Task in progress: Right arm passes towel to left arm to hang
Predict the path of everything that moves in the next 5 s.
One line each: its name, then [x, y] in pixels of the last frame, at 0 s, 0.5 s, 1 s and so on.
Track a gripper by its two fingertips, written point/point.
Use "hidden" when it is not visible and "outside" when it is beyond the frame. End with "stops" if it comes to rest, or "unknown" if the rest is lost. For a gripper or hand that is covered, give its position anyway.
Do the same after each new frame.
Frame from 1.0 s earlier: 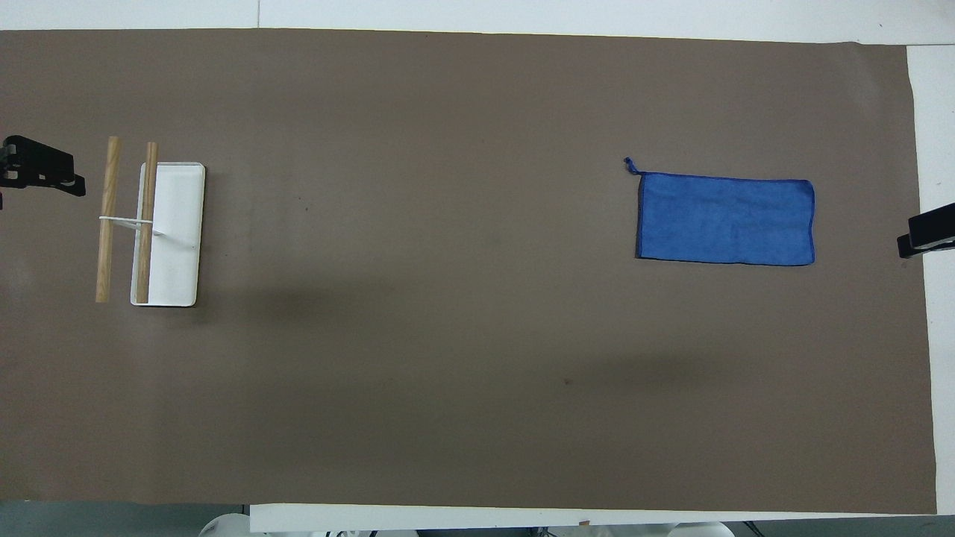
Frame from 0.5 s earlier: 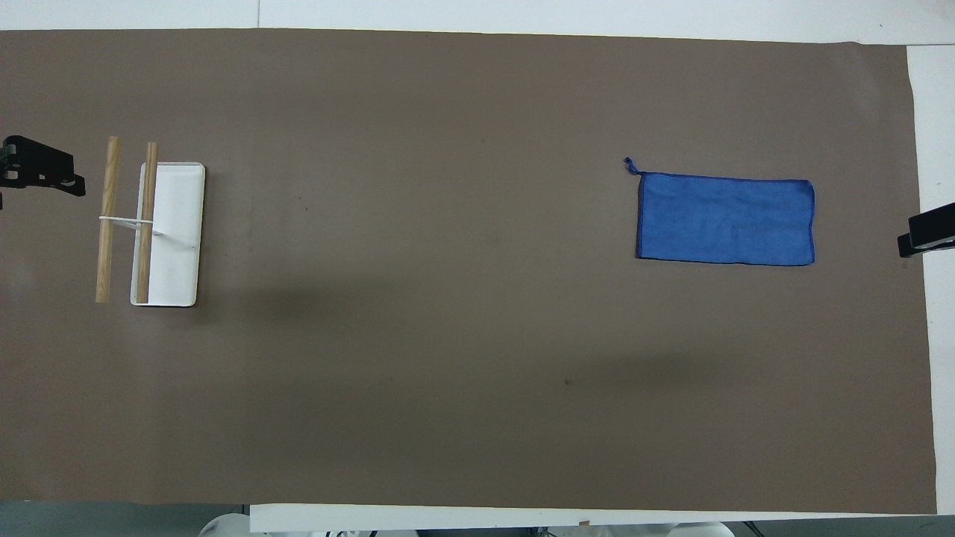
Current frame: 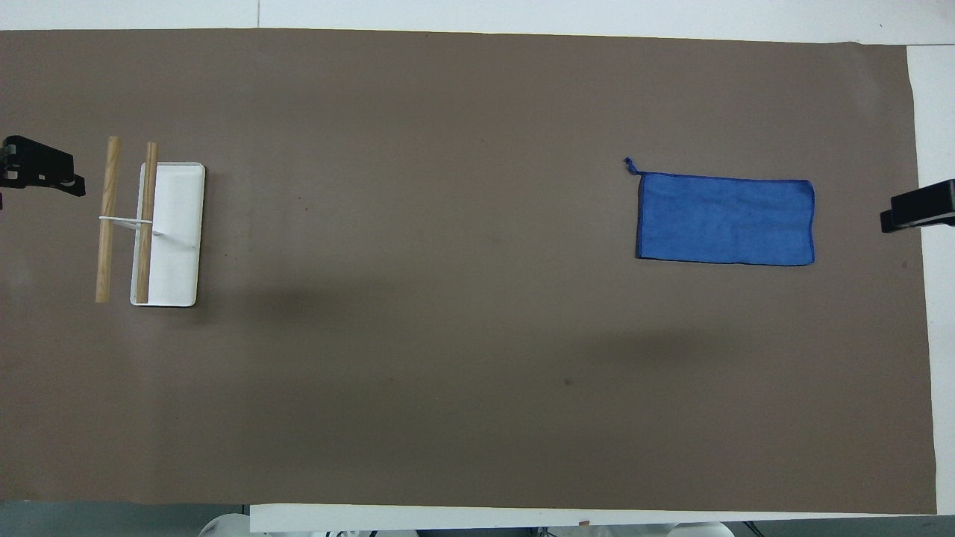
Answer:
blue towel: [725, 219] [725, 219] [725, 219] [724, 219] [720, 220] [702, 214] [658, 197] [538, 213] [449, 236] [419, 234] [415, 234]
robot's left gripper: [73, 186]/outside [73, 186]/outside [73, 186]/outside [73, 186]/outside [73, 186]/outside [72, 186]/outside [77, 216]/outside [208, 214]/[151, 263] [310, 192]/[294, 258] [383, 217]/[373, 270] [372, 236]/[371, 242]
robot's right gripper: outside/[888, 223] [802, 185]/[739, 189] [760, 216]/[707, 219] [754, 232]/[706, 235] [737, 233]/[716, 235] [725, 230]/[720, 230] [674, 193]/[669, 191] [551, 195]/[547, 191] [468, 206]/[464, 200] [430, 208]/[427, 202] [432, 205]/[429, 199]

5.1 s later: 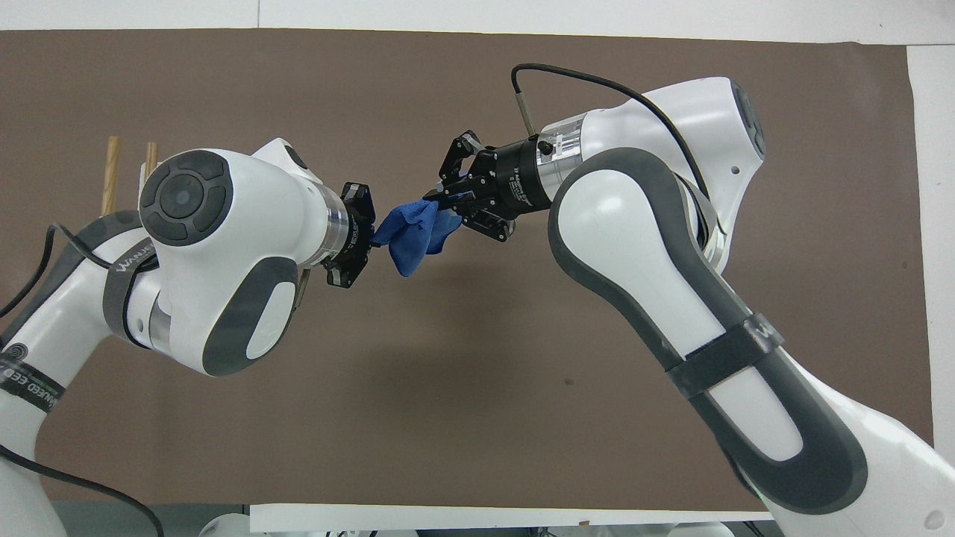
blue towel: [415, 234] [408, 238] [371, 254] [331, 202] [194, 221] [132, 195] [113, 199] [112, 201] [124, 201] [143, 201] [143, 201]
robot's left gripper: [371, 238]/[370, 239] [365, 236]/[364, 237] [352, 208]/[352, 209] [274, 196]/[273, 197] [127, 178]/[126, 179] outside outside outside [18, 205]/[7, 217] [49, 160]/outside [63, 211]/outside
robot's right gripper: [432, 205]/[429, 199] [435, 208]/[428, 195] [550, 193]/[502, 160] [753, 172]/[684, 167] outside/[864, 186] outside/[885, 215] outside/[880, 225] outside/[875, 228] outside/[876, 227] outside/[868, 228] [954, 228]/[866, 228]

